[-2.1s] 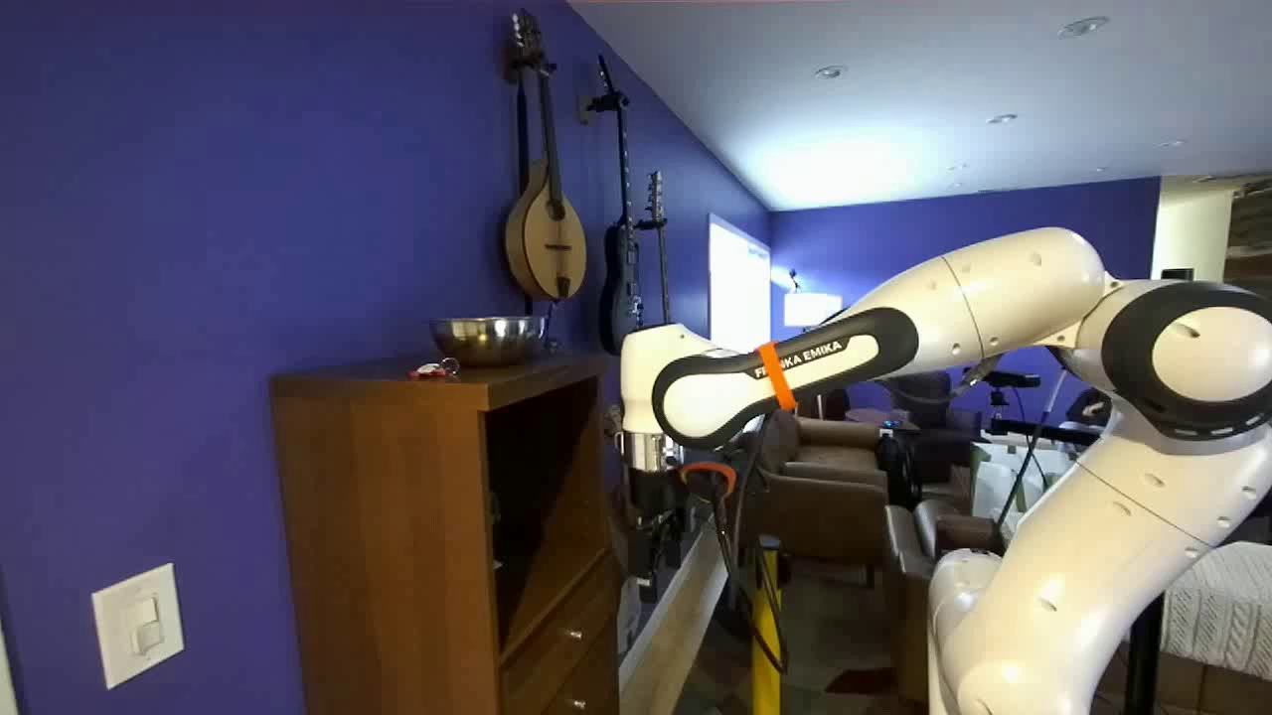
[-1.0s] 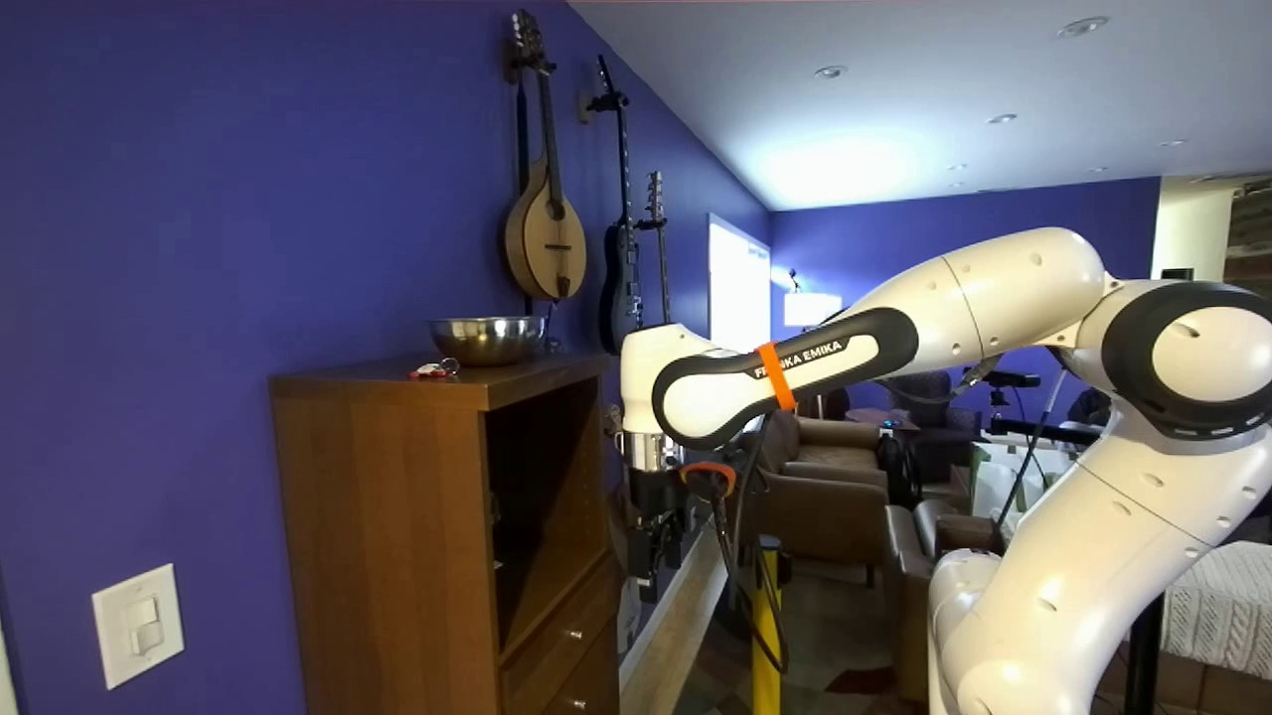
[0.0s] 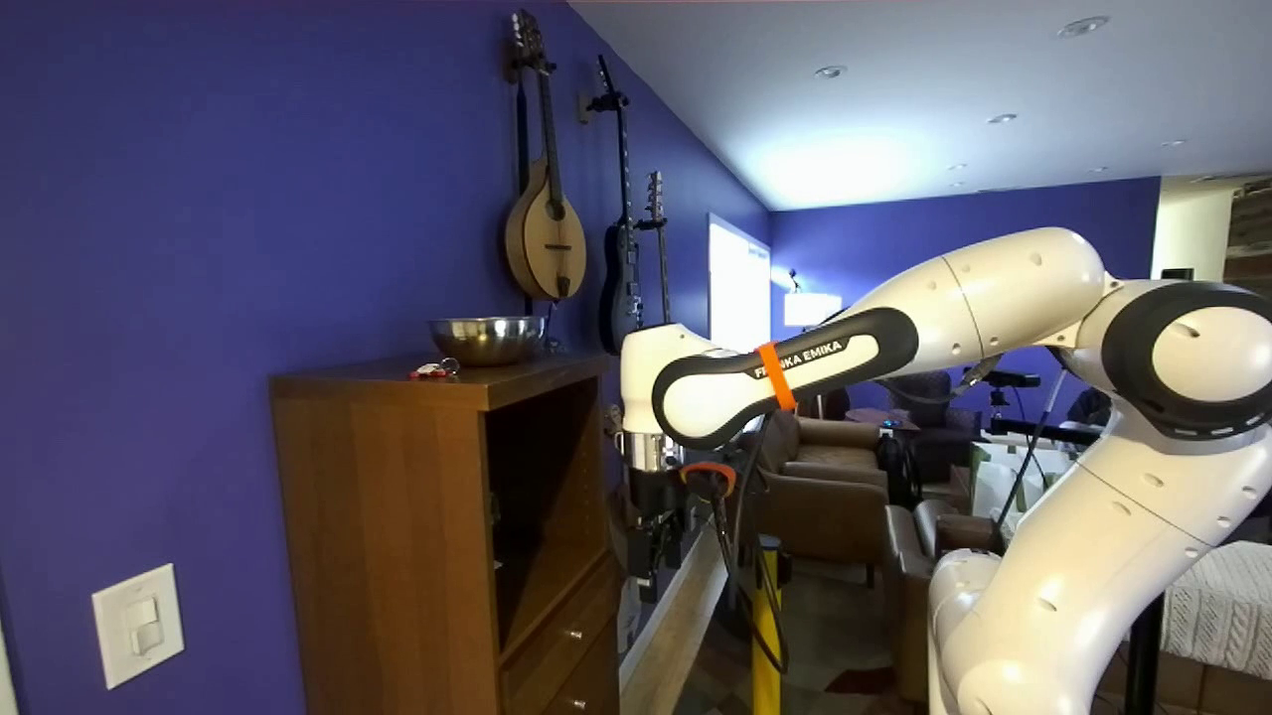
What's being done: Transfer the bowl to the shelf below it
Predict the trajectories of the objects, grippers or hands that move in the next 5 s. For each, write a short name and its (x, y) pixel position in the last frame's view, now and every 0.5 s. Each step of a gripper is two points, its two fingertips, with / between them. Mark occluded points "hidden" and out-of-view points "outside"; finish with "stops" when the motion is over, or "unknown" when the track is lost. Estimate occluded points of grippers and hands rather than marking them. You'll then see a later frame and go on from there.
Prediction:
gripper: (673, 565)/(649, 596) (673, 565)/(649, 596) (673, 565)/(649, 596) (673, 565)/(649, 596) (673, 565)/(649, 596) (672, 565)/(645, 595) (678, 513)/(635, 530) (692, 412)/(642, 408) (675, 365)/(626, 352) (649, 348)/(599, 323) (602, 321)/(557, 290)

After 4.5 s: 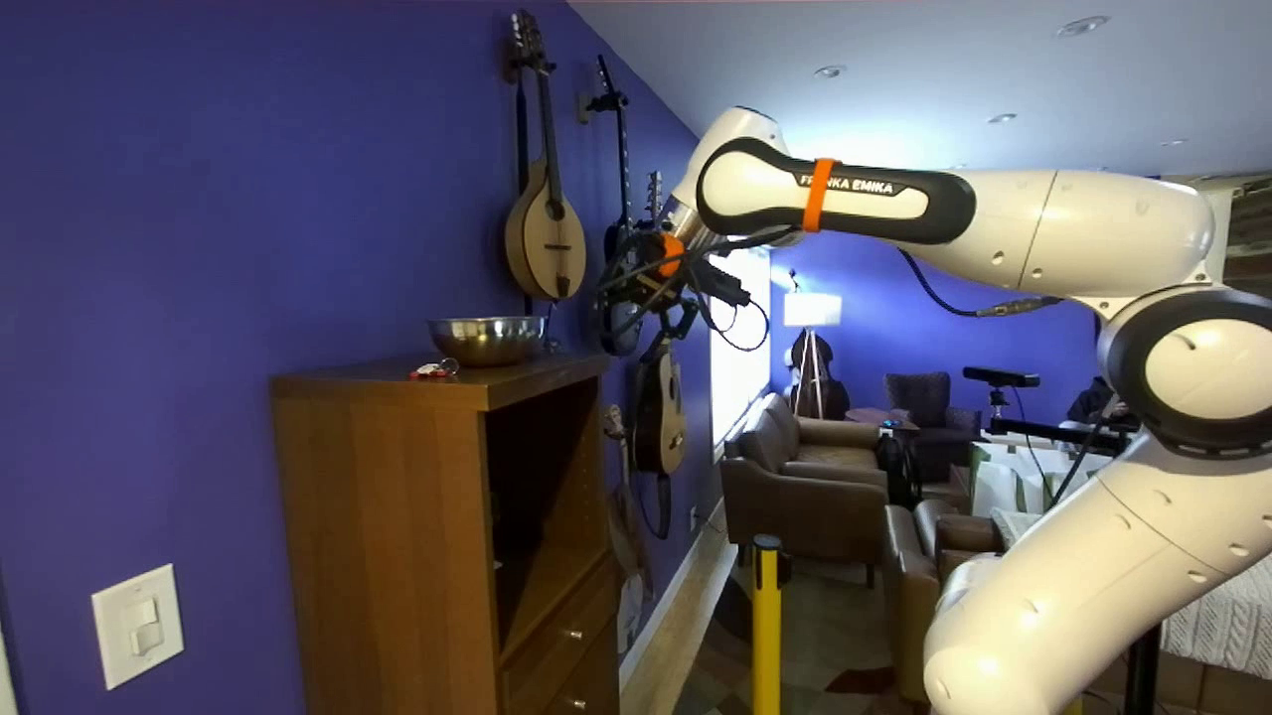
stainless steel bowl: (487, 340) (487, 340) (487, 340) (487, 340) (489, 338) (489, 328) (509, 350) (540, 390) (570, 430) (623, 493) (599, 530)
gripper: (651, 353)/(601, 328) (607, 321)/(563, 290) (567, 326)/(523, 295) (561, 339)/(523, 314) (550, 343)/(535, 334) (548, 339)/(544, 337) (552, 315)/(549, 312) (569, 327)/(565, 324) (619, 414)/(616, 413) (690, 467)/(687, 468) (659, 503)/(655, 503)

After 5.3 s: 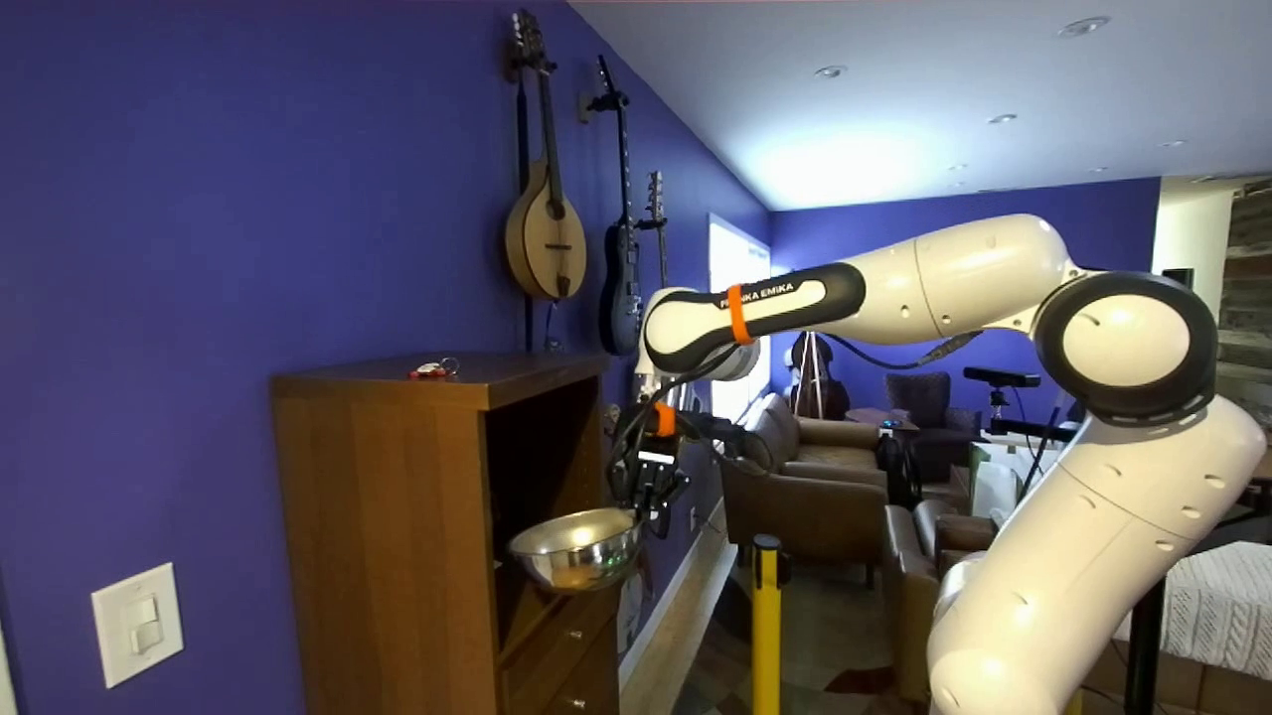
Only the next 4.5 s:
stainless steel bowl: (576, 550) (570, 546) (564, 541) (555, 539) (539, 540) (527, 545) stops
gripper: (644, 532)/(640, 531) (644, 556)/(640, 555) (632, 555)/(628, 554) (616, 543)/(613, 542) (593, 540)/(589, 538) (577, 549)/(574, 547) (581, 549)/(562, 540) (592, 536)/(550, 515) (645, 566)/(593, 552) unknown

